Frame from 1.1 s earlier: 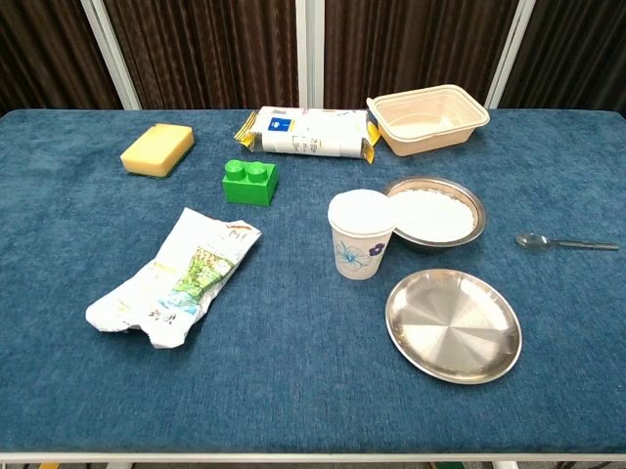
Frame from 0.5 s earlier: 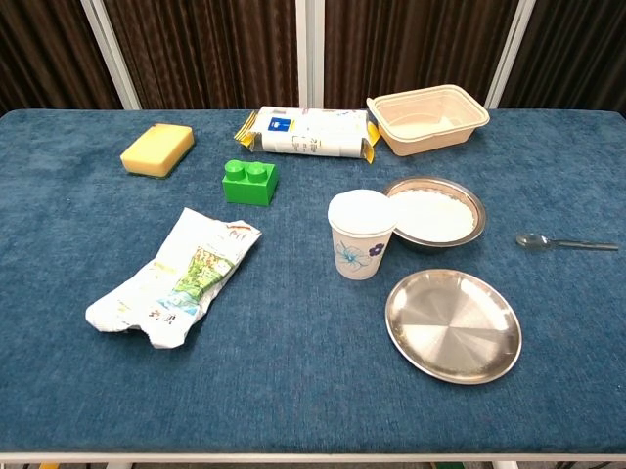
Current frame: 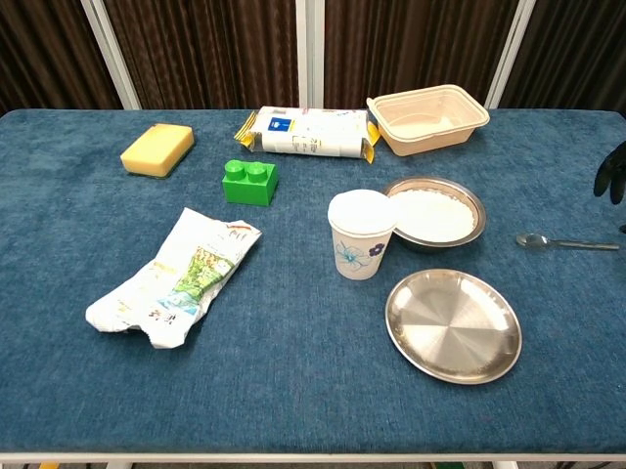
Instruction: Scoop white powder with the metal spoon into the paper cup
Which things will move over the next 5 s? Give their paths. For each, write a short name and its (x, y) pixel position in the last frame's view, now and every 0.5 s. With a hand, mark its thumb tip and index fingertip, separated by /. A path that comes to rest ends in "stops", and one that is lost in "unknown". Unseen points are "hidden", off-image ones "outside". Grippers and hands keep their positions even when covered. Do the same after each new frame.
small shiny spoon: (566, 243) (566, 243) (566, 243) (565, 245) (564, 238) (515, 186) (472, 189) (446, 194) (438, 198) (456, 199) (470, 183)
silver and black robot hand: (621, 230)/(615, 200) (582, 252)/(582, 234) (575, 249)/(580, 237) (571, 253)/(579, 242) (574, 248)/(583, 237) (532, 191)/(538, 180) (491, 189)/(496, 175) (462, 192)/(457, 186) (454, 199)/(458, 189) (472, 203)/(479, 192) (486, 189)/(494, 179)

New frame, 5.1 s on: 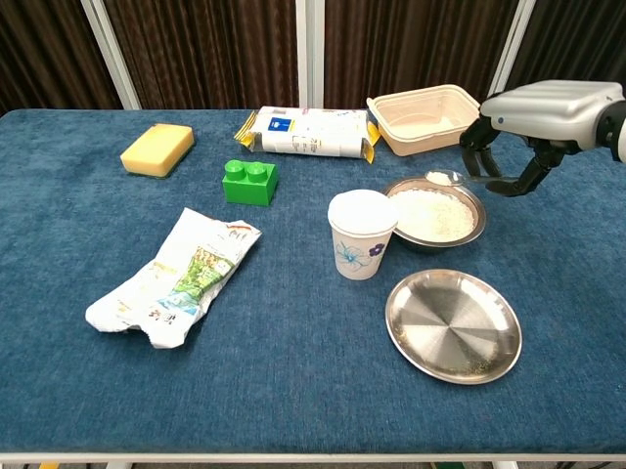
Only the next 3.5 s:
small shiny spoon: (472, 179) (429, 175) (385, 179) (366, 180) (371, 170) (397, 162) (450, 178) (483, 207)
silver and black robot hand: (488, 186)/(497, 176) (448, 177)/(453, 164) (406, 167)/(396, 161) (385, 162)/(368, 157) (387, 157)/(371, 151) (415, 155)/(408, 143) (467, 180)/(473, 163) (492, 215)/(501, 198)

